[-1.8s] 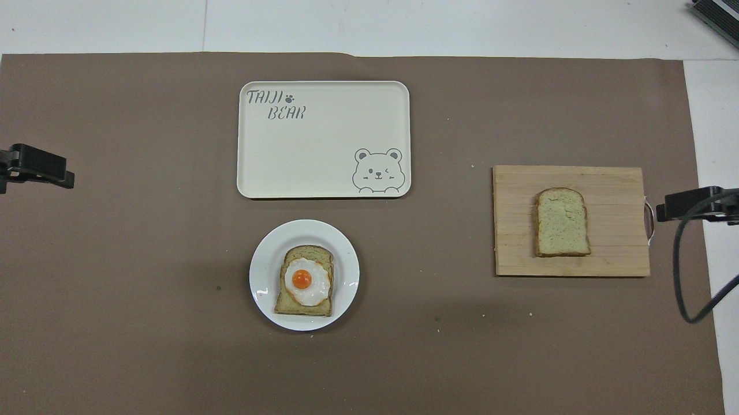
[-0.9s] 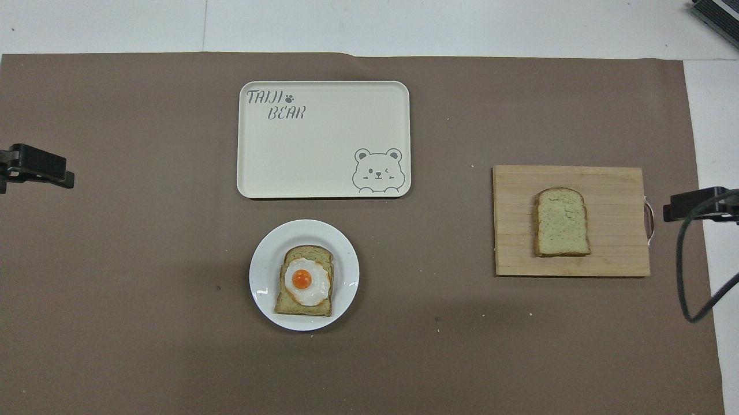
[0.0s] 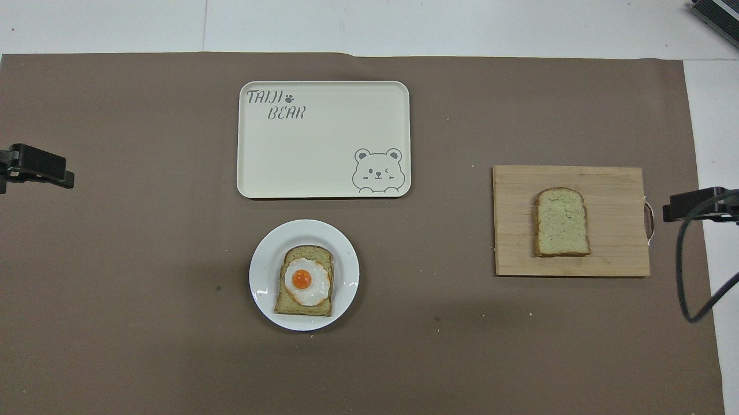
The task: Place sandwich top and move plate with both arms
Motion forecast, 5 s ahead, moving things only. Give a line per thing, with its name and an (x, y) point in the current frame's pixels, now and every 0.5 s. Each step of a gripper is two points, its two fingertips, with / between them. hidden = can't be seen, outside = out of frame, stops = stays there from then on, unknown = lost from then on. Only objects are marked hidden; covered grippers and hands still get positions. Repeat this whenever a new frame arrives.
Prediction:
robot's right gripper: (738, 217)/(669, 214) outside/(673, 214) outside/(674, 214) outside/(672, 216) outside/(672, 213) (734, 218)/(667, 214) (717, 205)/(653, 202) (664, 183)/(612, 179) (632, 186)/(588, 183) (615, 203)/(575, 203) (602, 217)/(564, 217)

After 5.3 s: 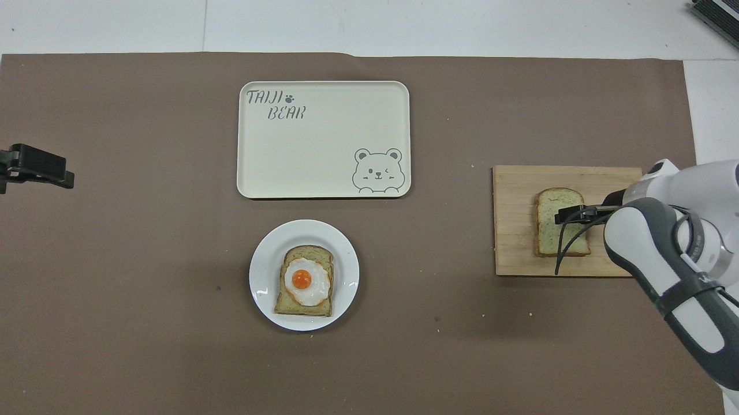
plain bread slice: (562, 222) (562, 222) (562, 221) (562, 221) (561, 220) (557, 213) (530, 212) (464, 214) (384, 225) (338, 246) (318, 264)
robot's right gripper: (593, 220)/(557, 219) (591, 220)/(557, 221) (580, 219)/(563, 220) (577, 219)/(572, 219) (577, 217)/(572, 218) (576, 207)/(572, 207) (547, 205)/(542, 206) (483, 208)/(478, 208) (405, 221)/(399, 220) (358, 243)/(352, 243) (336, 261)/(330, 261)

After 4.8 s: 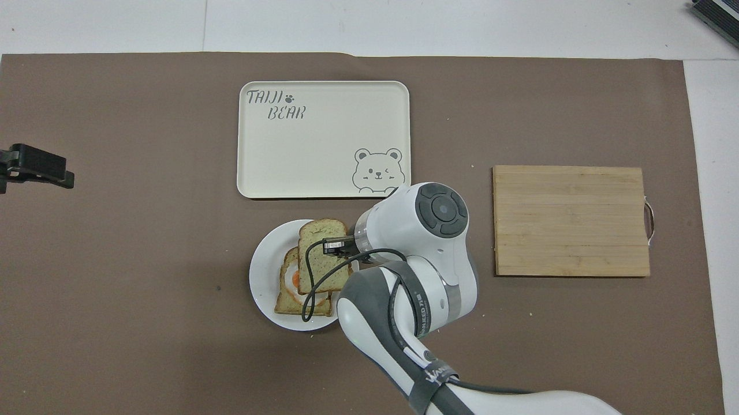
plain bread slice: (324, 256) (309, 276) (307, 281) (311, 277) stops
robot's left gripper: (66, 180)/(2, 186) (66, 180)/(2, 186) (66, 180)/(2, 186) (66, 180)/(2, 186) (47, 181)/outside (55, 181)/outside (118, 190)/(58, 190) (177, 215)/(127, 213) (233, 244)/(195, 238) (252, 269)/(224, 263) (258, 272)/(236, 267)
robot's right gripper: (344, 252)/(339, 252) (329, 271)/(324, 271) (328, 279)/(322, 280) (338, 270)/(323, 270) (388, 233)/(347, 233) (466, 192)/(420, 197) (539, 179)/(488, 177) (627, 180)/(567, 177) (707, 185)/(638, 177) (713, 200)/(645, 196) (702, 202)/(636, 199)

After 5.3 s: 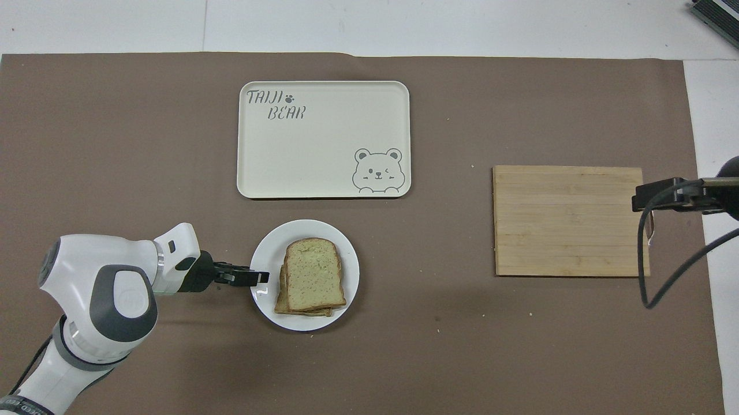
plain bread slice: (314, 274) (318, 276) (321, 277) (322, 269) (315, 235) (321, 176) (325, 149) (328, 127) (328, 132) stops
round white plate: (304, 274) (307, 276) (311, 276) (308, 270) (303, 236) (309, 179) (313, 152) (316, 130) (316, 135) stops
bread slice with fried egg: (305, 281) (308, 282) (311, 283) (309, 277) (303, 243) (311, 185) (314, 159) (317, 137) (319, 140) stops
robot's left gripper: (266, 275)/(247, 270) (270, 277)/(261, 275) (270, 275)/(267, 275) (264, 273)/(263, 273) (257, 238)/(256, 238) (261, 183)/(260, 184) (274, 151)/(273, 152) (273, 134)/(272, 135) (275, 140)/(275, 141) (270, 132)/(264, 138) (237, 115)/(211, 125)

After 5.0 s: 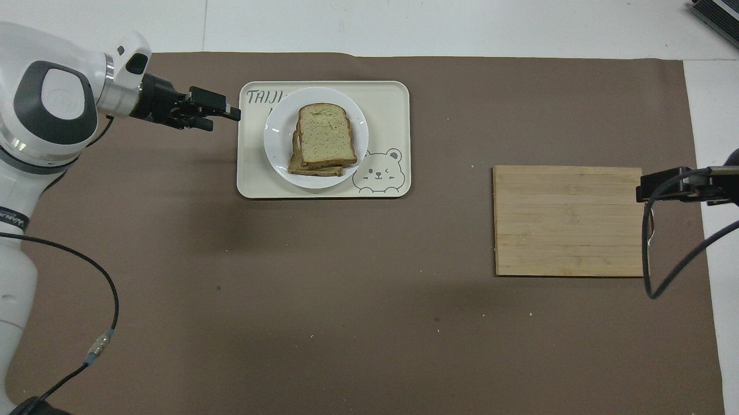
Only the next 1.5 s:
robot's left gripper: (237, 115)/(212, 125) (166, 111)/(120, 108) (112, 153)/(56, 153) (97, 196)/(37, 196)

